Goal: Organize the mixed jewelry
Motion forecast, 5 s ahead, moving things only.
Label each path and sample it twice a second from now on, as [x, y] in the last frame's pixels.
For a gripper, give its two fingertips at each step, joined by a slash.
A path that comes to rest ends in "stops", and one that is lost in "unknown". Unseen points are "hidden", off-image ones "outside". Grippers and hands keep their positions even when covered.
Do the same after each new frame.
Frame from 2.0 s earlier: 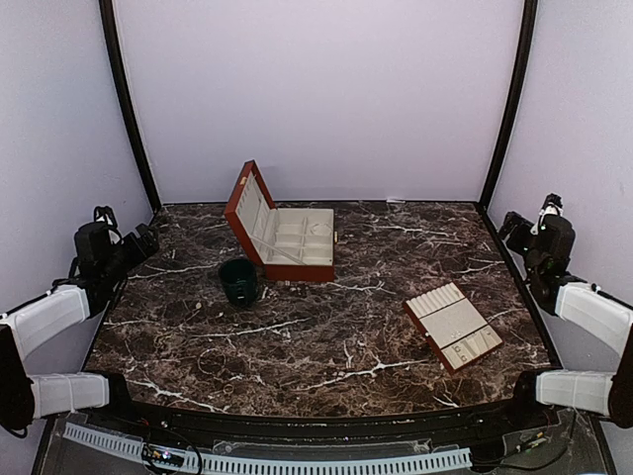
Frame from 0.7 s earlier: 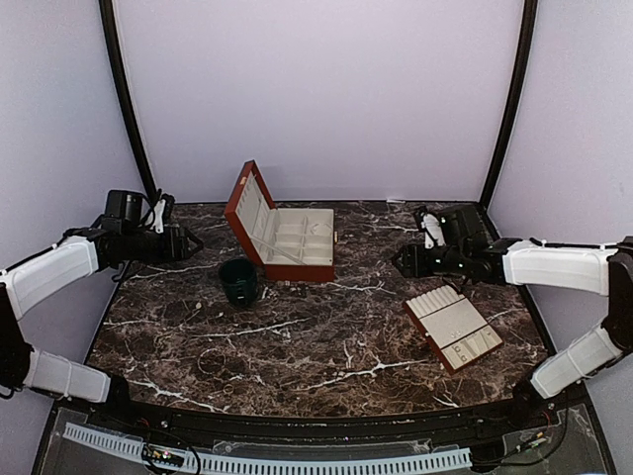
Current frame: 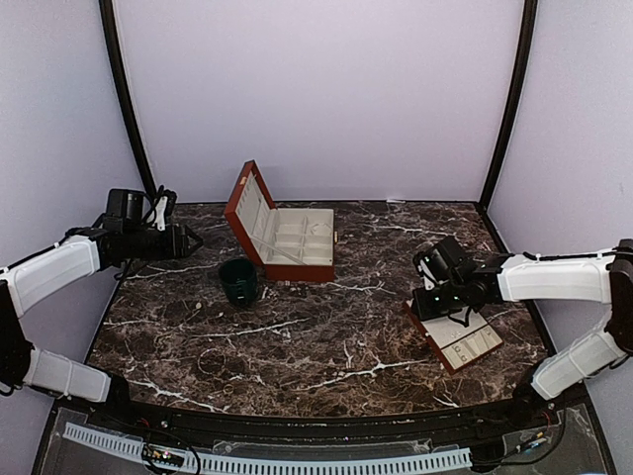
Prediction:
cream jewelry tray with brown rim: [452, 327] [452, 327] [448, 327] [406, 334] [354, 344] [342, 346] stops
robot's left gripper: [184, 245]/[202, 242] [183, 245]/[201, 242] [183, 245]/[201, 242] [182, 245]/[201, 242] [179, 242]/[199, 239] [179, 298]/[197, 291] [191, 353]/[208, 345] [214, 359]/[226, 357] [216, 364]/[226, 366] [221, 364]/[227, 365] [226, 366]/[227, 366]
robot's right gripper: [413, 308]/[422, 307] [413, 314]/[417, 313] [411, 312]/[411, 312] [351, 334]/[352, 333] [300, 361]/[303, 357] [303, 326]/[317, 311] [305, 304]/[322, 294] [306, 304]/[324, 296] [310, 307]/[328, 299] [314, 306]/[332, 298] [332, 288]/[351, 283]

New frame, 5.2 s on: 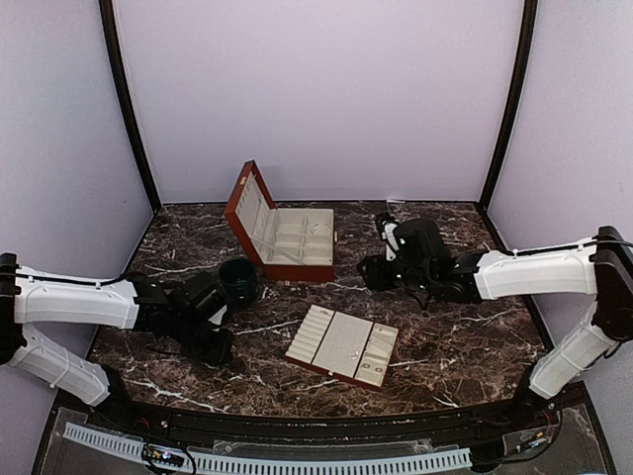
thin metal bracelet: [217, 357] hidden hidden [313, 241] [314, 246] hidden hidden hidden hidden [320, 261] [320, 261]
robot's left gripper: [230, 359]/[231, 360] [264, 326]/[265, 326] [330, 244]/[331, 244] [316, 235]/[316, 235] [323, 248]/[324, 248] [327, 256]/[327, 256] [325, 262]/[326, 262] [322, 262]/[329, 262] [329, 249]/[346, 253] [292, 256]/[311, 265] [227, 293]/[242, 296]
robot's right gripper: [359, 266]/[380, 262] [424, 239]/[453, 241] [427, 238]/[455, 240] [426, 239]/[454, 241] [424, 240]/[453, 242] [424, 241]/[452, 243] [424, 241]/[452, 243] [424, 241]/[452, 244] [422, 241]/[450, 244] [416, 240]/[443, 241] [405, 244]/[433, 243]

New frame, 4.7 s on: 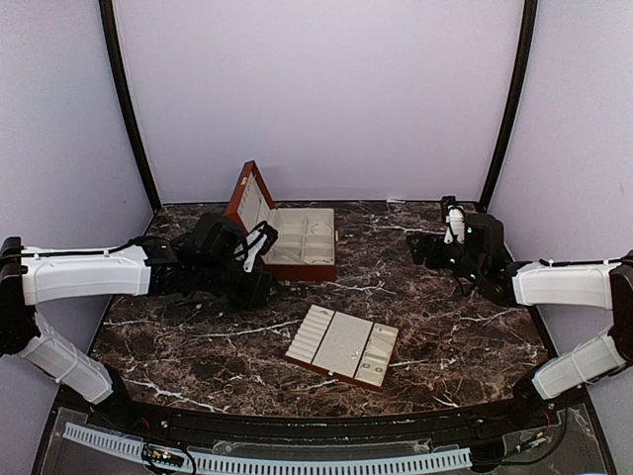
small stud earring: [198, 305] hidden hidden hidden hidden hidden [197, 274] [273, 247] [312, 226] [320, 220] [321, 221]
robot's left gripper: [264, 281]/[282, 290] [204, 301]/[219, 302] [183, 305]/[193, 304] [190, 304]/[198, 303] [193, 304]/[197, 304] [196, 305]/[197, 305] [193, 276]/[193, 276] [256, 250]/[256, 251] [315, 231]/[315, 231] [317, 221]/[317, 221] [318, 223]/[319, 224]
robot's right gripper: [407, 239]/[434, 238] [406, 243]/[434, 242] [406, 241]/[435, 241] [407, 240]/[435, 241] [407, 240]/[435, 242] [407, 241]/[435, 242] [405, 228]/[432, 231] [370, 214]/[382, 214] [337, 221]/[337, 220] [323, 229]/[324, 227] [321, 228]/[322, 226]

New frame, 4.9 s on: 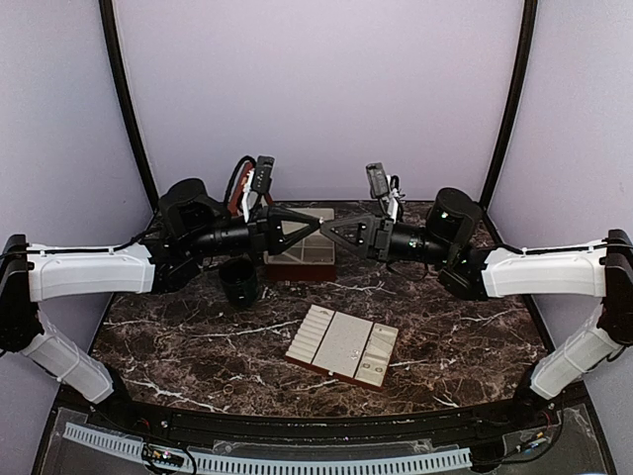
robot's left gripper: [318, 223]/[318, 223] [320, 225]/[320, 226] [320, 224]/[320, 224] [320, 223]/[320, 225] [311, 237]/[316, 243] [265, 225]/[274, 228] [246, 227]/[257, 231] [243, 231]/[255, 235] stops
robot's right gripper: [321, 229]/[322, 227] [320, 225]/[321, 223] [321, 221]/[321, 220] [322, 220]/[323, 220] [329, 229]/[331, 229] [343, 278]/[346, 277] [344, 336]/[348, 335] [349, 360]/[352, 358] stops

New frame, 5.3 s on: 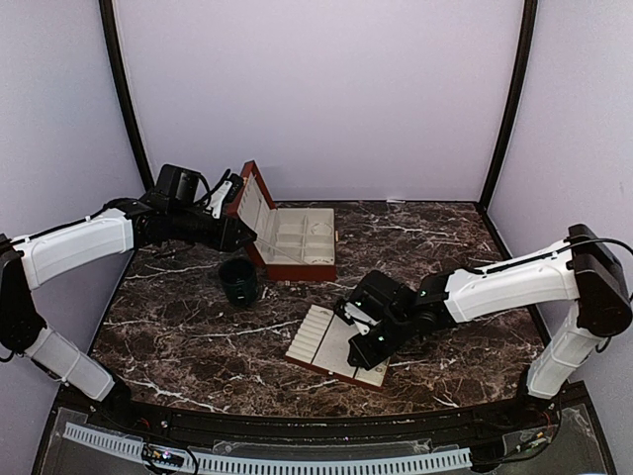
robot's right gripper: [351, 362]/[355, 360] [350, 363]/[354, 360] [349, 364]/[353, 361] [349, 364]/[353, 361] [350, 364]/[354, 362] [351, 367]/[362, 361] [347, 364]/[367, 354] [354, 360]/[358, 358] stops

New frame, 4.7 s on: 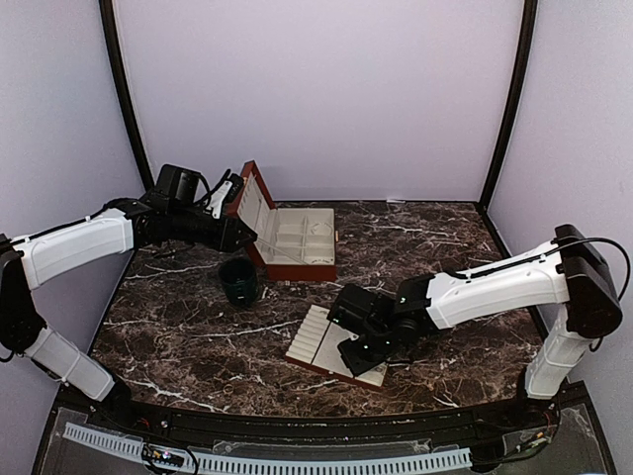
small stud earring: [221, 315] [221, 315] [221, 315] [221, 315] hidden hidden hidden hidden hidden hidden [224, 302]
robot's left gripper: [244, 233]/[256, 237] [243, 233]/[256, 237] [231, 225]/[254, 233] [210, 267]/[231, 266] [211, 316]/[229, 307] [217, 323]/[232, 315] [222, 310]/[234, 306] [221, 310]/[231, 309] [221, 311]/[226, 311] [224, 308]/[224, 308] [215, 302]/[216, 302]
robot's right gripper: [351, 361]/[354, 360] [350, 361]/[354, 359] [340, 322]/[359, 316] [333, 297]/[355, 290] [324, 297]/[344, 290] [329, 293]/[349, 286] [331, 292]/[352, 285] [332, 295]/[352, 288] [332, 295]/[352, 289] [332, 295]/[352, 289] [338, 281]/[358, 277]

